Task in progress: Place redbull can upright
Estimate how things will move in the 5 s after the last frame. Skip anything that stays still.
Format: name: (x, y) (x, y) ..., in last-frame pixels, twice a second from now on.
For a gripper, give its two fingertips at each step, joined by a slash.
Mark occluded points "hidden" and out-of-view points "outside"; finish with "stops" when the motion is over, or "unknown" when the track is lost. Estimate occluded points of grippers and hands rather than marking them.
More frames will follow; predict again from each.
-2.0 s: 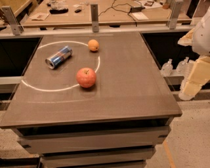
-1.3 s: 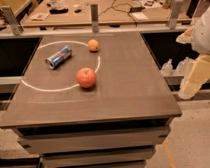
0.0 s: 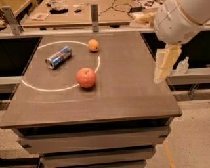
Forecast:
robot gripper: (157, 82)/(131, 25) (152, 79)/(120, 24) (147, 75)/(113, 19) (141, 70)/(109, 12) (132, 67)/(100, 8) (118, 62)/(85, 4) (108, 55)/(73, 3) (105, 52)/(69, 1) (99, 44)/(66, 0) (93, 43)/(56, 5) (87, 48)/(47, 19)

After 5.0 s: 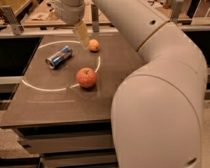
blue and silver Red Bull can: (59, 57) (59, 57) (59, 57) (59, 57) (59, 57) (59, 57) (59, 57) (60, 58) (59, 55) (60, 50) (64, 45)
robot gripper: (87, 48)/(47, 19) (82, 54)/(45, 28) (78, 60)/(43, 36) (73, 59)/(39, 38) (71, 59)/(37, 40) (69, 63)/(37, 44) (67, 66)/(40, 50) (64, 65)/(48, 55) (63, 62)/(51, 54) (64, 57)/(52, 49) (68, 53)/(56, 44)

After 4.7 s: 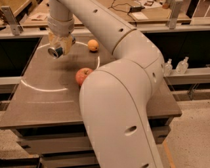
blue and silver Red Bull can: (61, 47) (66, 45) (65, 47) (60, 51) (55, 56) (47, 55) (40, 54) (40, 52) (44, 50) (48, 50) (51, 51)
robot gripper: (65, 54)/(53, 46) (69, 53)/(57, 43) (67, 55)/(56, 42) (60, 60)/(52, 43) (53, 64)/(48, 46) (43, 62)/(41, 45) (33, 61)/(34, 45) (32, 56)/(36, 41) (36, 53)/(41, 40) (41, 52)/(46, 40) (44, 52)/(50, 41)

